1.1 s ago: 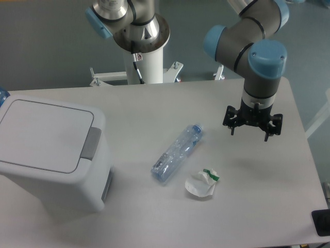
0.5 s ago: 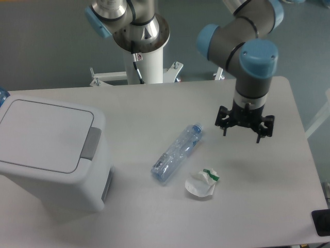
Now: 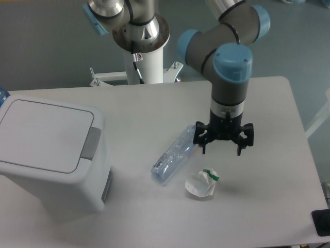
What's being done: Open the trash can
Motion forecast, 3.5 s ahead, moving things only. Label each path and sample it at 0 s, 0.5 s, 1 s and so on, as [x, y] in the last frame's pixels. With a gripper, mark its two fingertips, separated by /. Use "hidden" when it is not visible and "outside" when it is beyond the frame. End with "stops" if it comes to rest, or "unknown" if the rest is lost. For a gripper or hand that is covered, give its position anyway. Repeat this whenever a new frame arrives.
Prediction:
gripper: [240, 153]/[207, 153] [210, 163]/[173, 160] [162, 154]/[122, 145] [136, 157]/[97, 147] [136, 157]/[97, 148] [135, 158]/[97, 148] [146, 159]/[106, 150] [241, 158]/[204, 155]

